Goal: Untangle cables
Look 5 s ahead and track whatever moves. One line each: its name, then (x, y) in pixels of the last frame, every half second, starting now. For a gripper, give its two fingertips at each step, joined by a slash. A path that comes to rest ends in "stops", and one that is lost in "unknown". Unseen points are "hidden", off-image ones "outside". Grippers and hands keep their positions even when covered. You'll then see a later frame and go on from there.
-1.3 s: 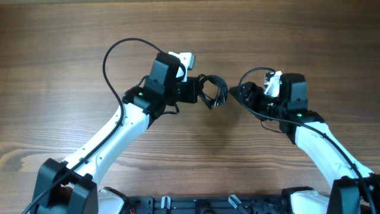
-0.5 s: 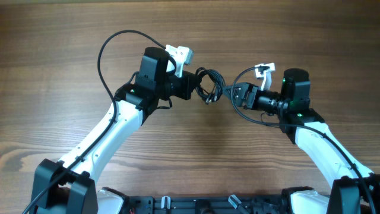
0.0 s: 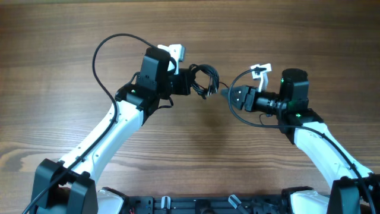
thick black cable: (205, 80) (210, 82) (214, 83) (218, 85) (218, 84) (218, 84) (217, 81) (219, 79) (215, 80) (220, 88) (223, 85)
thin black cable: (204, 80) (209, 82) (213, 83) (218, 85) (218, 84) (217, 83) (216, 81) (217, 78) (214, 79) (218, 86) (222, 84)
robot's left gripper: (193, 75)/(193, 75) (199, 79)/(199, 79) (209, 84)/(209, 84) (206, 82)/(206, 82) (206, 81)/(207, 81) (206, 81)/(206, 81) (206, 81)/(206, 81) (214, 86)/(215, 86) (216, 92)/(216, 92) (210, 91)/(210, 91) (215, 89)/(215, 89)
robot's right gripper: (221, 93)/(228, 94) (216, 93)/(219, 93) (214, 87)/(220, 87) (233, 94)/(244, 96) (222, 94)/(236, 92) (221, 92)/(230, 91) (218, 95)/(219, 94) (220, 87)/(220, 87) (214, 84)/(224, 83) (230, 88)/(240, 82) (225, 89)/(231, 95)

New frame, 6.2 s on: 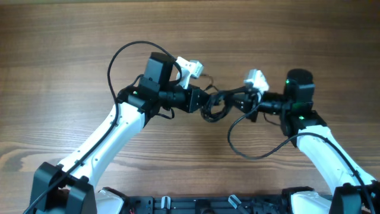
thick black cable: (218, 105) (220, 85) (239, 87) (233, 93) (234, 93) (234, 92) (213, 94) (214, 101) (217, 103) (217, 103) (215, 101)
thin black cable: (215, 102) (216, 86) (237, 87) (232, 94) (233, 93) (233, 92) (217, 93) (214, 99) (216, 100) (217, 100) (212, 100)
robot's left gripper: (209, 99)/(209, 99) (191, 91)/(192, 91) (195, 83)/(211, 79) (210, 91)/(221, 98) (214, 103)/(224, 113) (222, 102)/(222, 103) (209, 87)/(209, 87) (211, 95)/(211, 95) (206, 106)/(216, 112) (207, 110)/(212, 111) (203, 110)/(203, 110)
robot's right gripper: (225, 95)/(225, 94) (242, 80)/(242, 80) (249, 81)/(249, 82) (243, 85)/(243, 86) (243, 85)/(242, 86) (242, 85)/(242, 87) (236, 89)/(243, 101) (218, 93)/(224, 105) (220, 101)/(220, 102) stops

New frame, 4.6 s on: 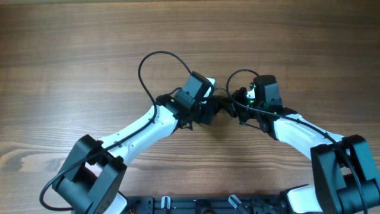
thick black cable: (217, 103) (214, 100) (204, 99) (193, 97) (193, 98) (194, 98) (195, 97) (204, 96) (218, 92) (219, 92) (225, 91)
thin black cable: (217, 100) (211, 100) (183, 88) (181, 87) (179, 86) (183, 84) (191, 83) (199, 86) (206, 87) (208, 88) (220, 85)
robot's left gripper: (208, 110)/(212, 111) (196, 104)/(196, 104) (152, 80)/(152, 80) (159, 77)/(159, 77) (161, 78)/(162, 78) (154, 85)/(158, 83) (173, 88)/(185, 81) (176, 107)/(176, 107) (127, 98)/(141, 80) (169, 88)/(185, 79) (215, 97)/(224, 97)
robot's right gripper: (220, 101)/(220, 102) (221, 99)/(221, 100) (229, 91)/(233, 98) (203, 93)/(215, 93) (181, 101)/(195, 91) (195, 72)/(195, 72) (191, 82)/(191, 82) (208, 70)/(208, 70) (202, 102)/(217, 96) (212, 82)/(236, 81) (248, 83)/(272, 99)

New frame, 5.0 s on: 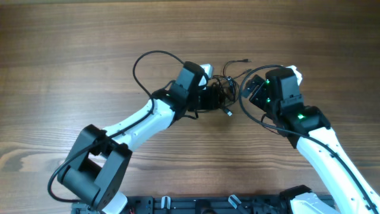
thick black cable: (225, 91) (221, 90) (194, 102) (191, 105) (190, 103) (188, 100) (186, 98) (185, 94) (182, 90) (209, 78) (221, 93)
thin black cable: (221, 85) (217, 85) (185, 97) (181, 100) (181, 96) (181, 91) (181, 88) (177, 83) (171, 76) (159, 69) (140, 84)
robot's left gripper: (215, 98)/(225, 98) (208, 92)/(208, 92) (183, 86)/(183, 86) (186, 80)/(186, 80) (168, 62)/(168, 62) (190, 77)/(190, 77) (194, 79)/(194, 79) (178, 49)/(178, 49) (167, 48)/(167, 48) (118, 48)/(118, 48) (58, 56)/(58, 56)
robot's right gripper: (249, 83)/(273, 99) (252, 84)/(275, 101) (251, 84)/(275, 101) (251, 84)/(275, 101) (251, 84)/(275, 101) (251, 84)/(275, 101) (253, 78)/(250, 108) (221, 75)/(234, 94) (167, 101)/(181, 99) (226, 84)/(226, 84) (301, 106)/(301, 106)

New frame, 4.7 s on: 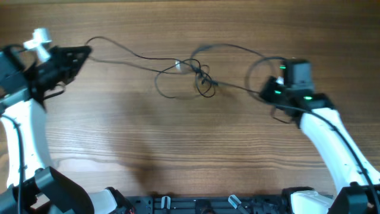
thick black cable: (223, 73) (220, 103) (226, 103) (229, 103) stops
thin black cable: (153, 66) (133, 93) (154, 80) (169, 71) (175, 68) (181, 64) (183, 61) (243, 49) (302, 41) hidden hidden
robot's left gripper: (89, 50)/(89, 50) (77, 52)/(77, 52) (157, 40)/(157, 40) (154, 27)/(154, 27) (185, 27)/(185, 27) (192, 24)/(192, 24) (182, 21)/(182, 20) (159, 66)/(171, 49) (192, 98)/(215, 89) (192, 103)/(216, 96) (192, 102)/(216, 95)
robot's right gripper: (271, 91)/(271, 91) (280, 91)/(290, 100) (190, 95)/(208, 81) (151, 93)/(168, 70) (149, 91)/(166, 68) (157, 78)/(172, 63) (165, 70)/(165, 70) (215, 42)/(215, 42) (251, 22)/(251, 22) outside outside

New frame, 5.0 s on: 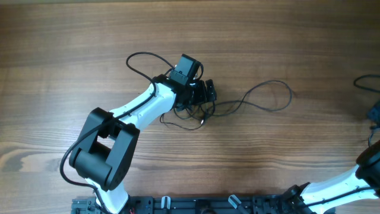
thin black cable: hidden (374, 132) (374, 132) (372, 125) (369, 119) hidden hidden hidden hidden (370, 120) (372, 110)
robot's right gripper: outside outside outside outside/(378, 158) (366, 138)/(366, 138) outside outside outside outside (370, 102)/(371, 103) (374, 77)/outside

